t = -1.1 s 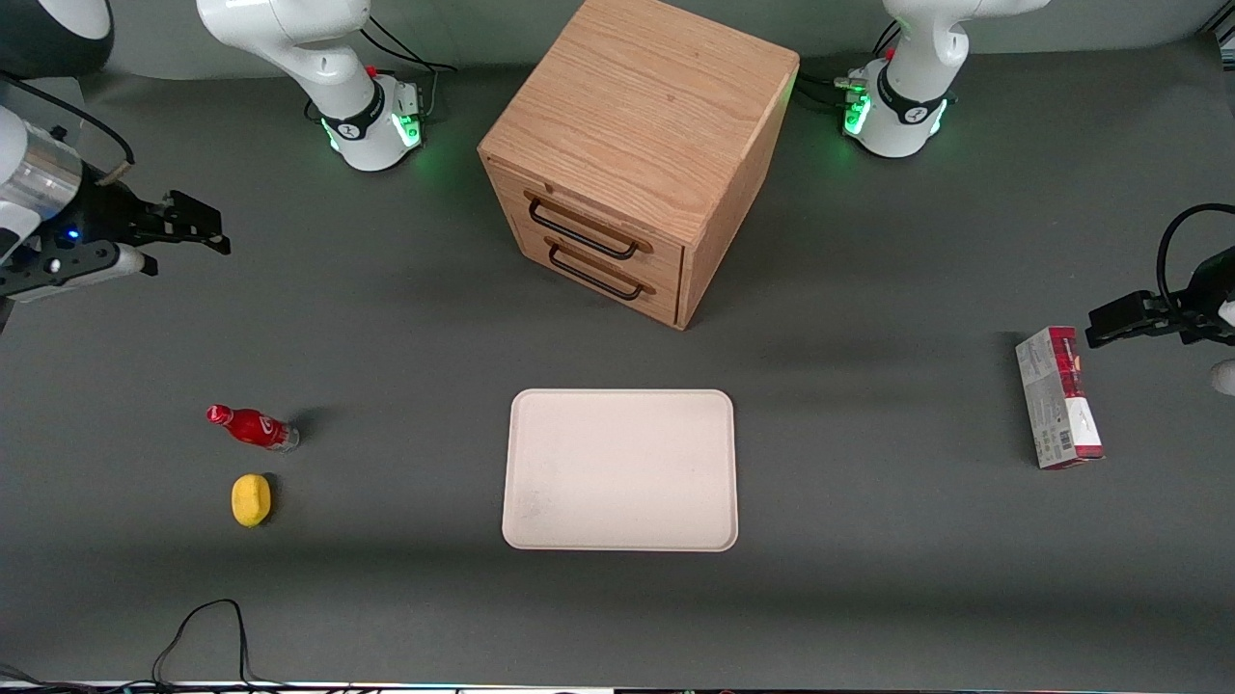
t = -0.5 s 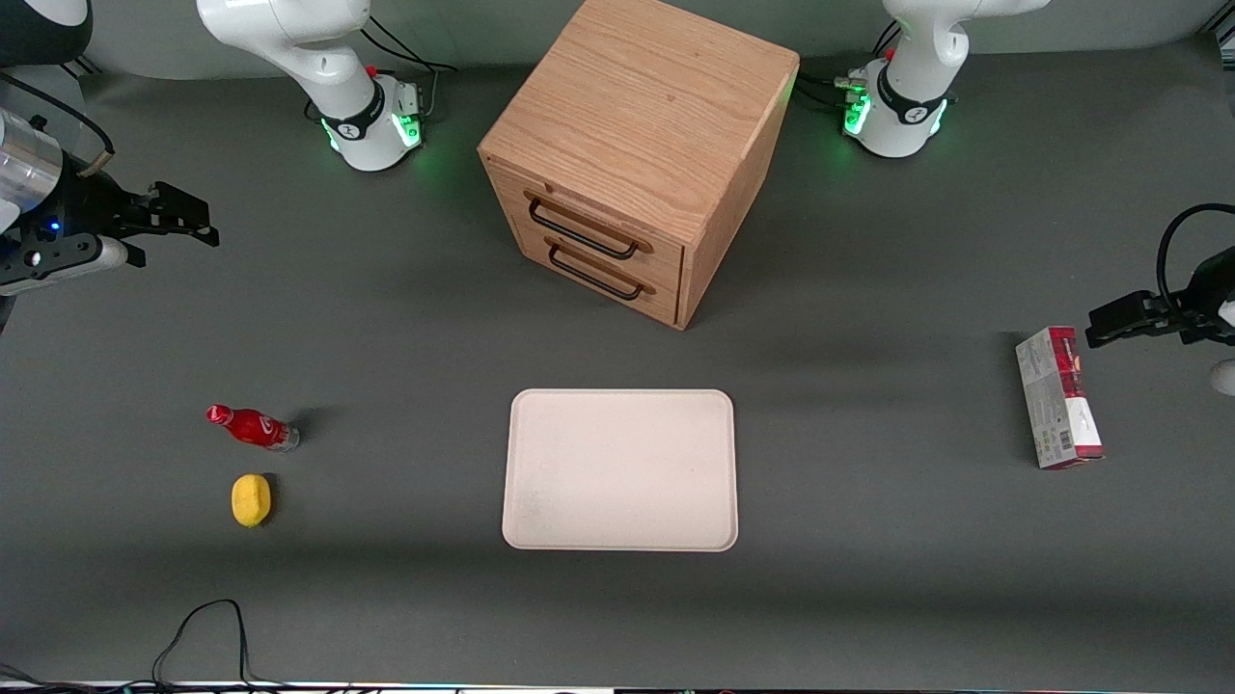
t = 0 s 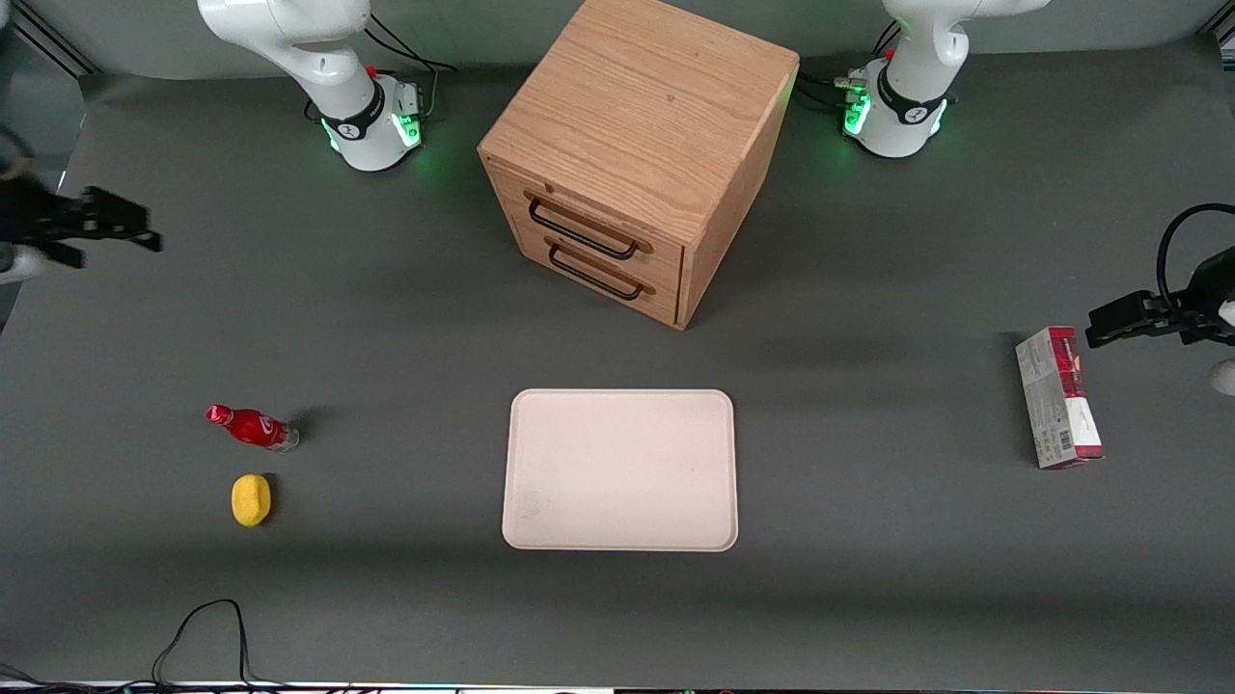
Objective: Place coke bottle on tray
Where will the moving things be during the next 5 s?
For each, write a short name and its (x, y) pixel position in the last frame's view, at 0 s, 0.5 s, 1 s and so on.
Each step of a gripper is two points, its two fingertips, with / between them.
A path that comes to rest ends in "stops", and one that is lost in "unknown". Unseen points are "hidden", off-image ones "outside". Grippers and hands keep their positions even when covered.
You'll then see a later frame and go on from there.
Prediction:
red coke bottle: (257, 428) (257, 428) (257, 428) (257, 428) (257, 428) (257, 428) (258, 428) (258, 428) (235, 397) (153, 317) (232, 321)
gripper: (88, 261)/(159, 246) (0, 305)/(77, 288) (41, 325)/(111, 309) (135, 397)/(195, 384) (179, 423)/(235, 411) (189, 428)/(244, 416) (200, 423)/(249, 412) (220, 421)/(238, 417) (195, 400)/(214, 395) (86, 307)/(109, 301) (186, 311)/(210, 310)

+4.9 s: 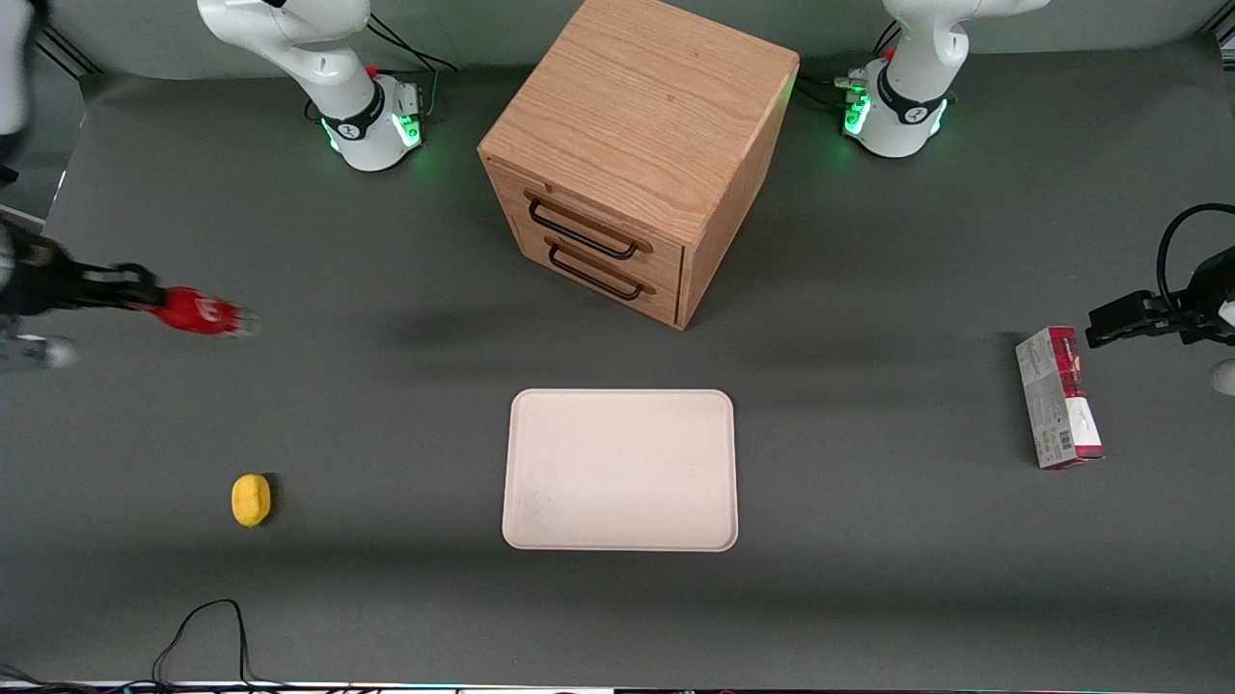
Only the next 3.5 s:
red coke bottle: (197, 310) (399, 384) (500, 469) (512, 503) stops
gripper: (148, 304)/(172, 301) (369, 377)/(391, 382) (475, 458)/(493, 465) (491, 483)/(509, 490) (493, 485)/(511, 492) (477, 481)/(523, 500) (370, 433)/(431, 441) (196, 322)/(261, 314)

